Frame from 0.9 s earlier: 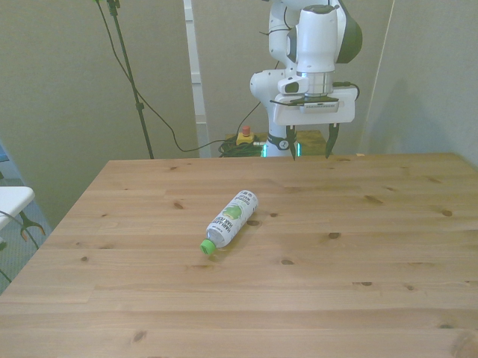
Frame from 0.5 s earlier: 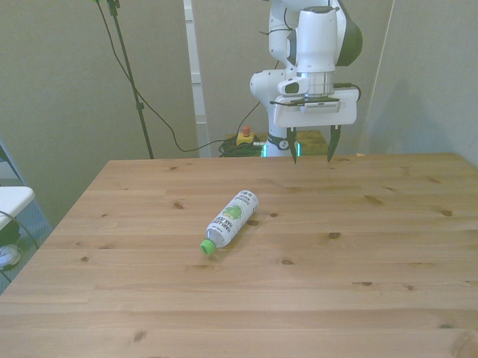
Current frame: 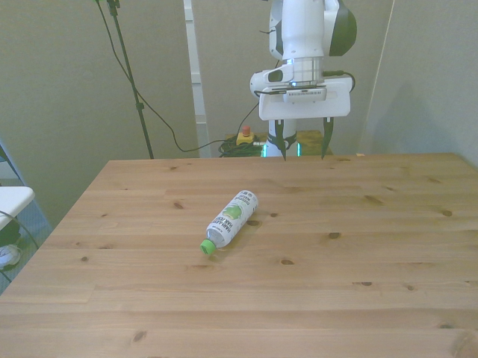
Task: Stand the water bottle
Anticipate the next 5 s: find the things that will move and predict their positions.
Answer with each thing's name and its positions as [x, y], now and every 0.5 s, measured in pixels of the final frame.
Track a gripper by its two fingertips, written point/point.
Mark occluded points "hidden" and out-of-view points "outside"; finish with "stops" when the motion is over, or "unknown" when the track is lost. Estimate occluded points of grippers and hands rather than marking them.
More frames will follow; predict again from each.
white bottle with green cap: [232, 220] [232, 220] [232, 220] [232, 220] [232, 220] [232, 220] [233, 221] [236, 220] [242, 216] [268, 210] [314, 198]
white robot gripper with dark fingers: [285, 160]/[322, 159] [254, 175]/[293, 176] [214, 186]/[251, 192] [189, 211]/[226, 219] [189, 236]/[226, 245] [197, 249]/[233, 258] [204, 251]/[229, 258] [210, 254]/[227, 258] [215, 248]/[232, 252] [247, 221]/[266, 225] [310, 182]/[331, 186]

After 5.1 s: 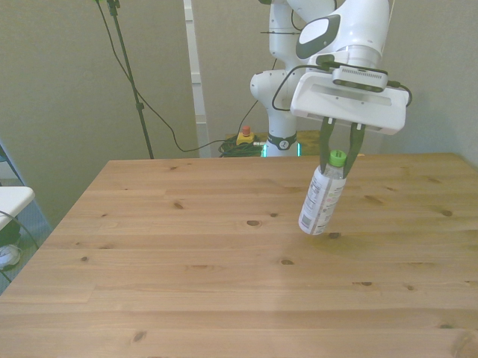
white bottle with green cap: [323, 196] [340, 204] [354, 205] [353, 213] [350, 213] [347, 211] stops
white robot gripper with dark fingers: [323, 174]/[344, 178] [341, 180]/[361, 184] [353, 181]/[375, 183] [352, 190]/[374, 192] [347, 190]/[369, 193] [341, 192]/[366, 195] [331, 193]/[365, 198] [324, 184]/[369, 190] [329, 171]/[374, 175] [332, 159]/[373, 161] [328, 149]/[364, 151]

